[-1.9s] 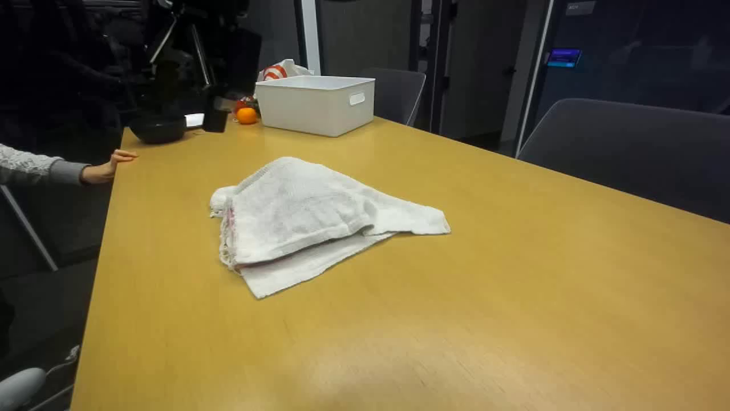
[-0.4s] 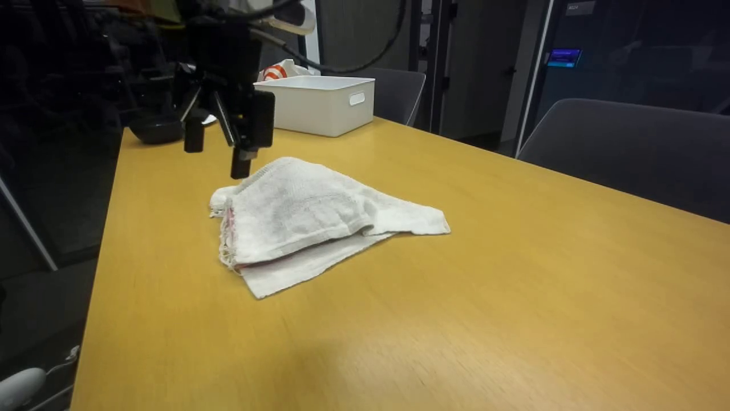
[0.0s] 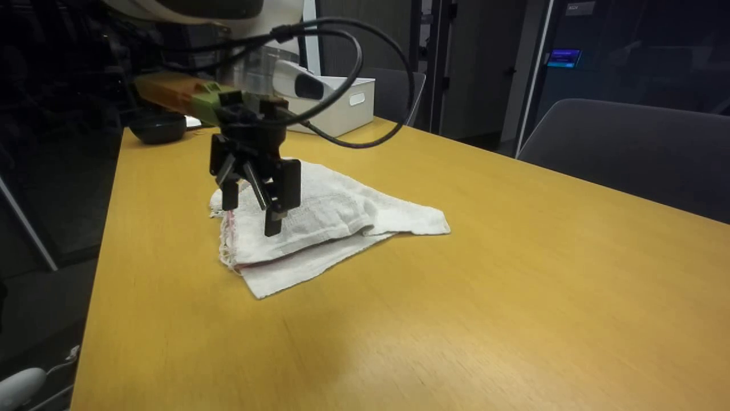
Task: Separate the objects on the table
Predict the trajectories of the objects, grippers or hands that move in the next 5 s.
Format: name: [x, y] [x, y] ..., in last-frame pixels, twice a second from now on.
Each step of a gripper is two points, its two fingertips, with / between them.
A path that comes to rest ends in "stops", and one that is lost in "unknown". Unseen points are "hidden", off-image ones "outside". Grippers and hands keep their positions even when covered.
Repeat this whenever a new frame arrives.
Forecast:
white towel: [310, 221] [310, 221] [310, 221] [310, 221] [310, 221] [311, 220] [312, 218] [312, 216] [311, 212] [310, 208] [308, 200]
pink cloth: [290, 213] [290, 213] [290, 213] [290, 213] [290, 213] [292, 209] [295, 203] [298, 194] [298, 178] [298, 161] [298, 150]
gripper: [270, 233]/[230, 210] [301, 261]/[264, 238] [301, 259]/[267, 234] [288, 257]/[268, 240] [276, 250]/[273, 248] [277, 241]/[274, 239] [289, 208]/[286, 207] [299, 159]/[296, 159] [288, 120]/[284, 120] [288, 117]/[285, 118] [286, 114]/[284, 115]

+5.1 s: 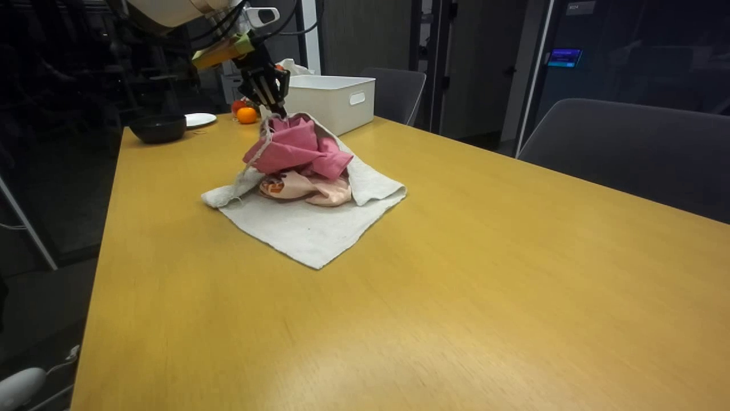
gripper: [284, 116]/[281, 117] [295, 109]/[274, 115] [291, 126]/[256, 131] [275, 138]/[244, 144] [265, 152]/[257, 154] [255, 152]/[249, 152] [226, 130]/[220, 129] [257, 129]/[227, 126] [267, 131]/[228, 127] [314, 140]/[274, 142] [328, 154]/[302, 156]

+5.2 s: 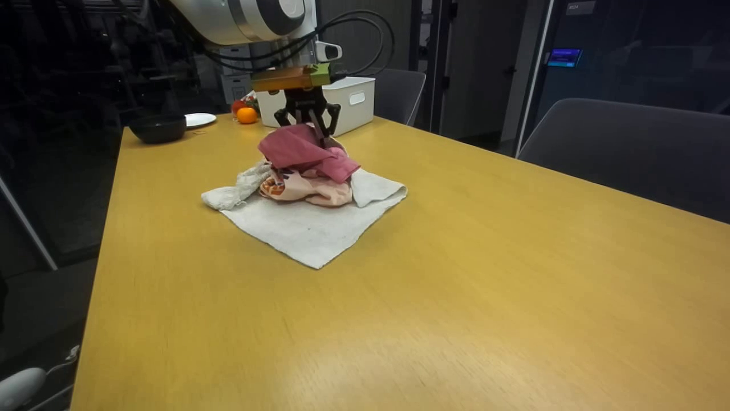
pink cloth: [307, 153] [311, 150] [314, 149] [317, 151] [320, 151] [323, 153] [323, 155] [324, 157] [322, 145] [319, 131] [322, 121]
gripper: [325, 153]/[307, 155] [325, 145]/[320, 145] [352, 114]/[347, 115] [328, 114]/[315, 113] [348, 127]/[314, 131] [356, 136]/[319, 143] [361, 161]/[324, 167] [359, 169]/[337, 173] [341, 168]/[338, 168] [322, 141]/[319, 141] [335, 118]/[332, 117]

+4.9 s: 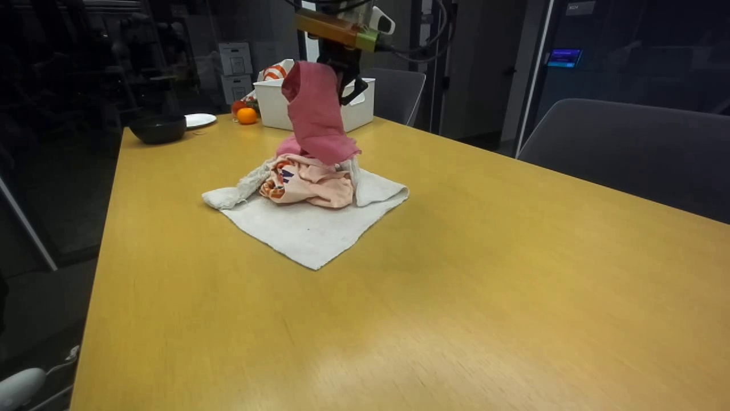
pink cloth: [317, 119] [352, 137] [386, 155] [419, 233] [430, 291] stops
peach printed shirt: [308, 183] [308, 183] [308, 183] [308, 183] [308, 183] [308, 183] [305, 185] [300, 188] [299, 188] [308, 182] [322, 172]
gripper: [330, 122]/[327, 121] [373, 90]/[370, 90] [422, 144]/[419, 143] [457, 242]/[453, 239] [436, 186]/[414, 176] [344, 147]/[320, 134] [328, 183]/[303, 164] [312, 191]/[289, 172] [304, 184]/[296, 178] [306, 174]/[303, 173] [329, 139]/[327, 138]

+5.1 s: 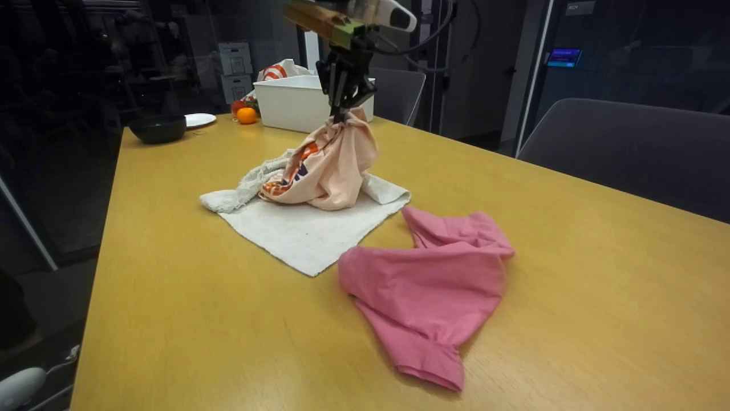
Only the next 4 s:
peach printed shirt: [326, 169] [356, 140] [428, 120] [503, 111] [498, 177] [454, 279] [442, 313] [434, 316] [429, 317]
gripper: [337, 127]/[334, 126] [375, 79]/[372, 77] [441, 33]/[437, 32] outside outside [408, 193]/[408, 190] [381, 270]/[379, 257] [404, 103]/[376, 102] outside

